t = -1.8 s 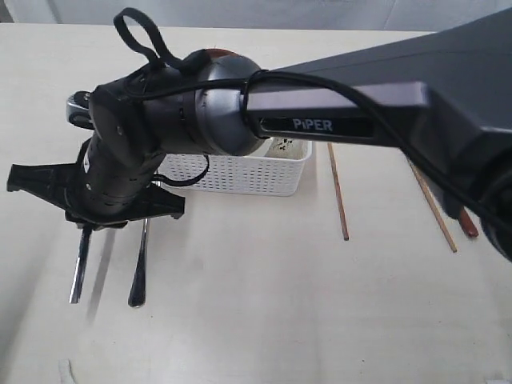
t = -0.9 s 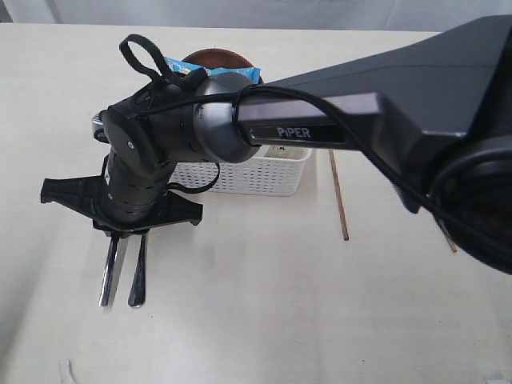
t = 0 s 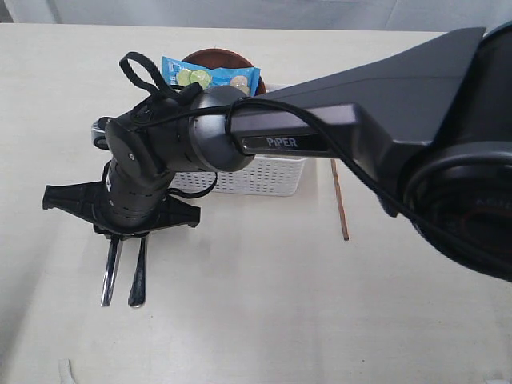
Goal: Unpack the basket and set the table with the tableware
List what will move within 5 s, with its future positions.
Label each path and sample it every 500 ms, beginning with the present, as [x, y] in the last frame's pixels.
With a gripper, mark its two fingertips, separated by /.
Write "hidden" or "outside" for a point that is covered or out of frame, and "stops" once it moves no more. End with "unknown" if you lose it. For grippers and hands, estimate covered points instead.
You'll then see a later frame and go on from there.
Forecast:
robot's right gripper: [111, 230]/[120, 231] [112, 228]/[122, 228] [103, 225]/[129, 227] [57, 160]/[90, 162] [186, 51]/[215, 49] [290, 29]/[313, 22] [289, 34]/[306, 26] [264, 69]/[277, 60] [251, 70]/[267, 58] [251, 50]/[262, 38] [228, 90]/[243, 72]

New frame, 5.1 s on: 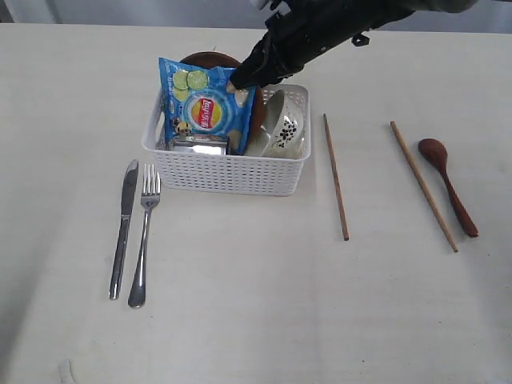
white plastic basket: [226, 139] [226, 139] [226, 139] [226, 139] [226, 139] [226, 139] [226, 139] [226, 139] [229, 128] [239, 116] [255, 105]
blue chip bag: [206, 108] [229, 50] [339, 3] [357, 60] [363, 69] stops
brown wooden plate: [216, 99] [234, 50] [340, 2] [365, 70] [367, 80] stops
steel cup: [199, 150] [207, 148] [208, 134] [208, 129] [207, 129] [206, 129] [206, 129] [206, 129] [204, 116] [213, 103] [229, 91]
patterned white ceramic bowl: [274, 130] [273, 130] [272, 130] [270, 130] [267, 131] [264, 132] [264, 132] [264, 132] [258, 132] [263, 126] [277, 116]
wooden chopstick: [336, 177] [336, 177] [336, 177] [336, 177] [336, 177] [336, 177] [336, 177] [336, 177] [336, 177] [342, 177] [352, 178]
robot's right gripper: [231, 84]/[238, 76] [256, 25]/[261, 20] outside [387, 66]/[391, 73] [422, 37]/[437, 53] outside [265, 45]/[290, 35] [237, 53]/[260, 32] [244, 89]/[246, 86] [298, 67]/[300, 66] [296, 49]/[300, 46]

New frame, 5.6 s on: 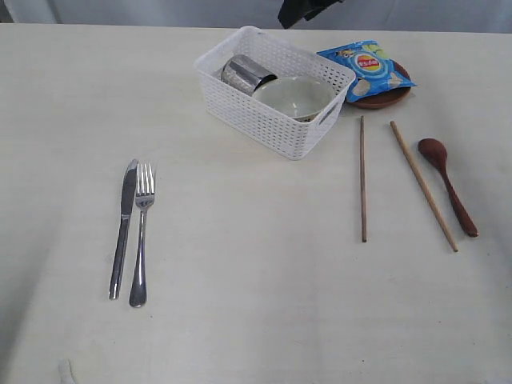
white plastic basket: [274, 92] [272, 92] [270, 91] [269, 91] [264, 89] [262, 87] [260, 86] stops
steel cup: [248, 77] [246, 77] [244, 76] [242, 76] [238, 72] [237, 70] [239, 48] [241, 27] [227, 21] [151, 75] [140, 89]
patterned white ceramic bowl: [294, 103] [292, 102] [290, 102] [289, 101] [285, 97] [284, 94] [280, 92] [275, 90] stops
robot's right gripper: [277, 24]/[299, 16] [236, 69]/[264, 72] [239, 96]/[267, 101] [228, 87]/[254, 97] [224, 76]/[250, 87] [222, 56]/[246, 70] [229, 53]/[233, 55] outside/[231, 0] outside [121, 78]/[124, 74] [131, 109]/[132, 105]

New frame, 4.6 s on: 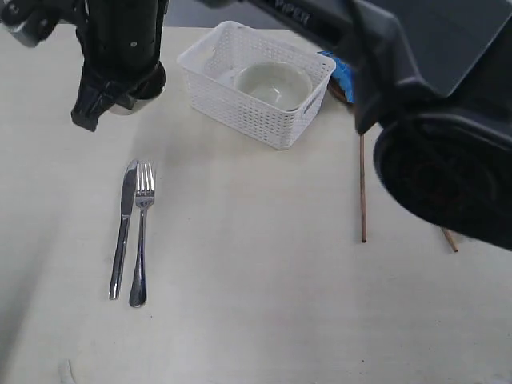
steel cup: [136, 86] [141, 90] [126, 64] [181, 116] [191, 121] [187, 117] [178, 127] [177, 133] [168, 125] [163, 122] [162, 122]
robot's right gripper: [123, 98]/[125, 94] [131, 109]/[133, 104] [109, 83]/[112, 79] [177, 141]/[179, 137] [201, 121]/[204, 116] [176, 127]/[178, 123] [170, 140]/[172, 136] [164, 143]/[176, 122] [151, 132]/[162, 113] [137, 96]/[150, 77] [233, 116]/[233, 116]

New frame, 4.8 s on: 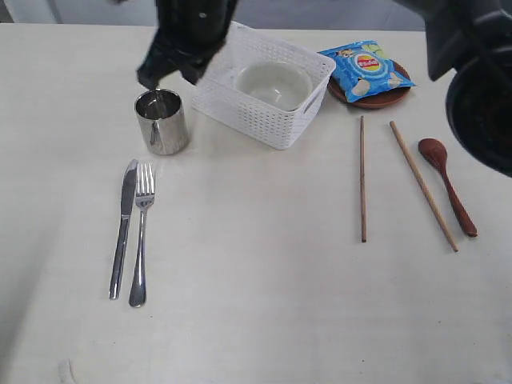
robot's right gripper: [191, 78]/[194, 74] [217, 128]/[217, 128] [193, 141]/[193, 141] [175, 134]/[175, 134] [172, 135]/[172, 135] [161, 159]/[161, 159] [124, 235]/[124, 235] [112, 224]/[112, 224] [121, 214]/[121, 214] [129, 205]/[129, 205] [127, 208]/[127, 208]

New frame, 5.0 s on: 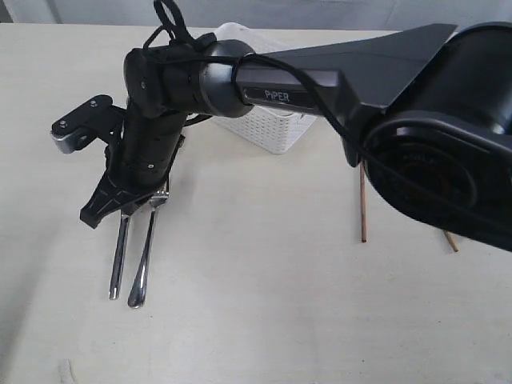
robot's right gripper: [127, 208]/[127, 208] [137, 239]/[137, 239] [126, 258]/[126, 258] [119, 261]/[119, 261] [121, 268]/[121, 268] [119, 273]/[119, 273] [76, 261]/[76, 261] [71, 271]/[71, 271] [77, 268]/[77, 268] [75, 263]/[75, 263] [80, 265]/[80, 265]

